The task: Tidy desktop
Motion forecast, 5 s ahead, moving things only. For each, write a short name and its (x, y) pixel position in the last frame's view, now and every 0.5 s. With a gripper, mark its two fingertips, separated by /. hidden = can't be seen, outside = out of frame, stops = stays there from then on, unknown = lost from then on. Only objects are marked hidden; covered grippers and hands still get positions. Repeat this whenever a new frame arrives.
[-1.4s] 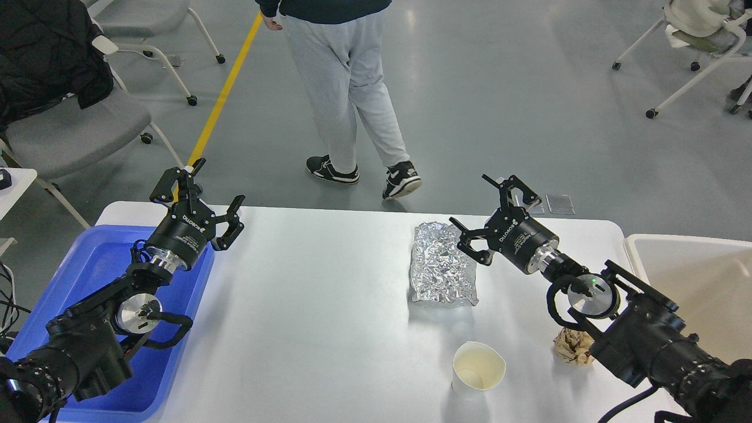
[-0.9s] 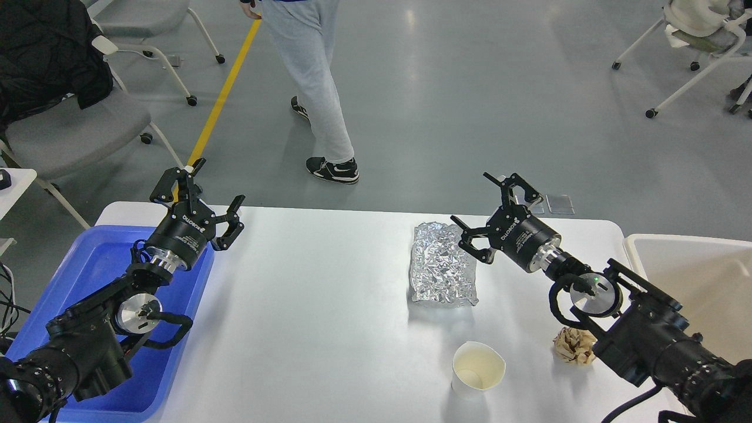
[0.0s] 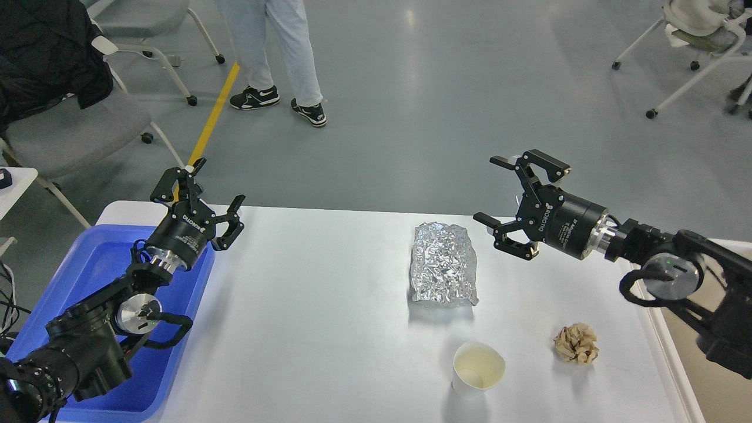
white paper cup: (478, 370) (478, 370) (478, 370) (478, 370) (478, 370) (478, 370) (478, 370) (478, 369) (476, 366) (474, 360) (505, 262)
robot's right gripper: (499, 161)/(485, 213) (540, 166)/(544, 217) (559, 162)/(581, 206) (560, 239)/(599, 271) (540, 278)/(587, 298) (483, 317)/(532, 322) (469, 349)/(518, 349) (474, 364)/(511, 366) (486, 365)/(486, 365) (484, 357)/(484, 357) (513, 270)/(513, 270)

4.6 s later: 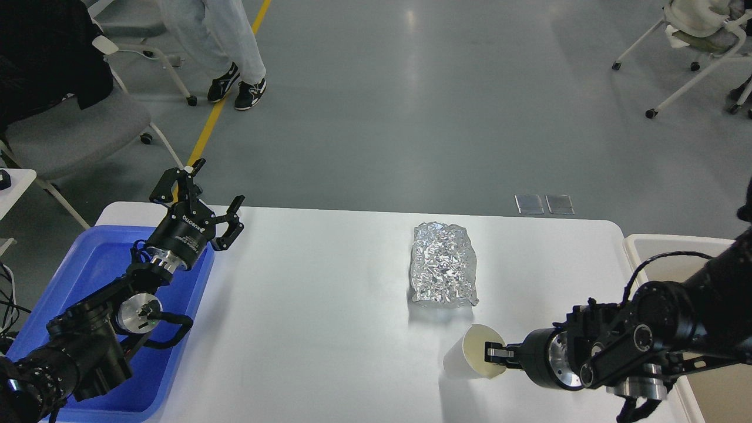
white paper cup: (475, 354) (516, 240) (602, 163) (707, 174) (745, 215) hidden hidden hidden hidden hidden hidden
robot's right gripper: (485, 346)/(485, 346) (523, 246)/(523, 246) (622, 159)/(622, 159) (750, 179)/(750, 179) outside outside outside outside/(728, 300) (669, 144)/(628, 180) (526, 81)/(484, 119) (468, 142)/(429, 175)

